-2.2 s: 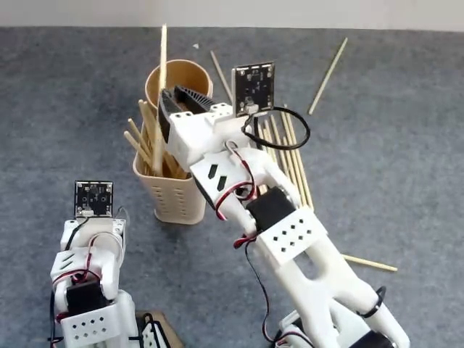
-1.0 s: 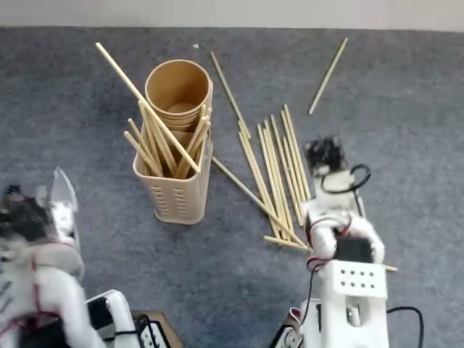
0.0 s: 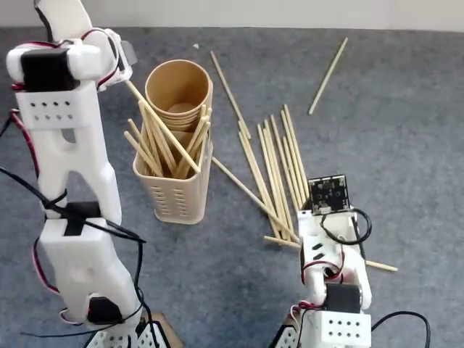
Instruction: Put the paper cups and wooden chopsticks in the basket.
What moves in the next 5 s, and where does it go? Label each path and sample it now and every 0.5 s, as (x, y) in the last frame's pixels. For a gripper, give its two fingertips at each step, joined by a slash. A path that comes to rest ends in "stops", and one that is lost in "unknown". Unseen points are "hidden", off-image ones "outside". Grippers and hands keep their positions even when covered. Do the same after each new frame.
wooden chopstick: (148, 108) (147, 111) (145, 110) (136, 92) (120, 78) hidden hidden hidden (160, 99) (172, 157) (177, 182)
left gripper: (98, 69)/(125, 59) (116, 68)/(132, 62) (132, 62)/(140, 60) (135, 40)/(143, 38) (122, 18)/(133, 15) outside outside outside (151, 9)/(163, 8) outside outside

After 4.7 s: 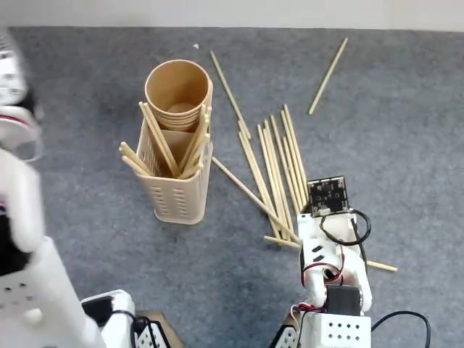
wooden chopstick: (259, 202) (259, 202) (259, 202) (259, 202) (261, 201) (274, 154) (246, 91) (172, 105) (154, 146) (164, 183) (164, 183)
left gripper: outside (11, 165)/(29, 164) (67, 182)/(82, 181) (68, 187)/(83, 186) (68, 187)/(83, 186) (69, 187)/(84, 186) (70, 187)/(85, 186) stops
right gripper: (313, 226)/(325, 224) (313, 236)/(325, 230) (306, 230)/(321, 220) (266, 215)/(280, 203) (265, 212)/(275, 205) (277, 172)/(284, 168) (243, 105)/(252, 104) (175, 94)/(193, 86) (208, 110)/(236, 97) (282, 145)/(305, 138) (296, 178)/(314, 174)

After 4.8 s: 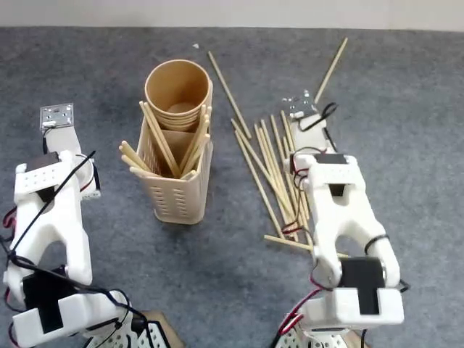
wooden chopstick: (299, 158) (299, 158) (299, 158) (301, 159) (281, 107) (205, 75) (161, 91) (155, 115) (149, 140) (148, 145) (148, 145)
wooden chopstick: (295, 164) (295, 164) (296, 164) (297, 163) (277, 114) (204, 81) (163, 96) (161, 121) (158, 145) (158, 150) (158, 150)
right gripper: (296, 178)/(315, 173) (295, 179)/(312, 175) (296, 179)/(310, 175) (298, 178)/(309, 175) (276, 119)/(286, 117) (200, 89)/(213, 85) (191, 127)/(204, 120) (241, 180)/(255, 171) (292, 233)/(306, 223) (300, 255)/(312, 244) (301, 252)/(309, 238)

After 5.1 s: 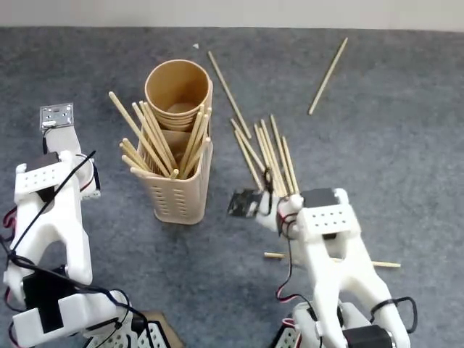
wooden chopstick: (332, 260) (332, 260) (330, 227) (319, 210) (300, 204) (297, 204) (293, 205) (291, 208) (289, 212) stops
right gripper: (302, 251)/(308, 236) (296, 262)/(299, 253) (305, 210)/(310, 203) (302, 185)/(309, 180) (291, 179)/(299, 176) (291, 182)/(308, 178) (287, 187)/(305, 182) (284, 191)/(301, 186) (280, 194)/(296, 189) (281, 193)/(293, 189) (282, 191)/(291, 189)

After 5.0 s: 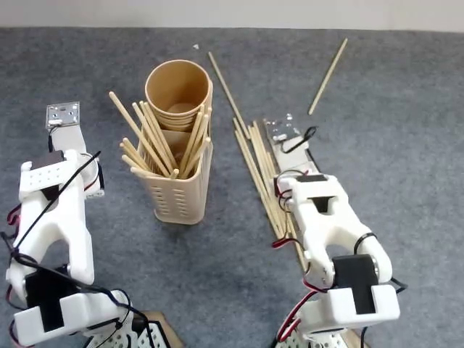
wooden chopstick: (148, 145) (148, 145) (148, 145) (149, 147) (153, 157) (157, 161) stops
wooden chopstick: (287, 212) (287, 212) (287, 212) (287, 212) (287, 212) (287, 212) (287, 211) (287, 210) (286, 210) (283, 196) (265, 99)
wooden chopstick: (281, 173) (288, 98) (203, 82) (153, 92) (162, 150) stops
wooden chopstick: (289, 194) (290, 110) (207, 92) (161, 102) (184, 164) (188, 165) stops
wooden chopstick: (273, 176) (273, 176) (273, 176) (273, 176) (273, 176) (273, 176) (272, 176) (271, 176) (271, 176) (275, 166) (279, 159)
right gripper: (282, 191)/(291, 189) (282, 100)/(294, 99) (196, 82)/(211, 77) (143, 72)/(160, 64) (196, 91)/(217, 80) (276, 148)/(294, 141) (280, 197)/(296, 192) (276, 201)/(290, 196) (276, 203)/(286, 199) (278, 190)/(286, 187) (261, 102)/(270, 100)

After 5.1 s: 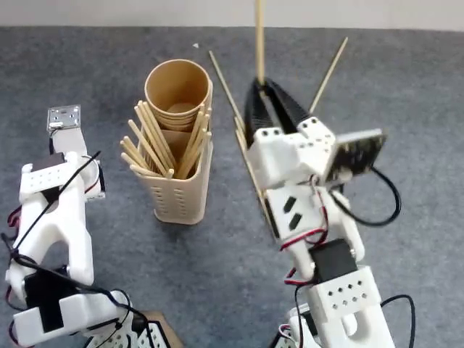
wooden chopstick: (261, 76) (197, 70) (170, 87) (154, 130) (145, 145) stops
wooden chopstick: (279, 158) (281, 156) (281, 156) (281, 156) (281, 156) (281, 156) (281, 156) (283, 155) (283, 132) (227, 58) (156, 74)
right gripper: (257, 80)/(266, 79) (190, 65)/(201, 63) (161, 46)/(182, 39) (178, 57)/(208, 45) (236, 113)/(254, 107) (289, 210)/(305, 205) (284, 190)/(300, 185) (284, 170)/(293, 165) (282, 140)/(290, 138) (220, 52)/(231, 52) (151, 67)/(161, 64)

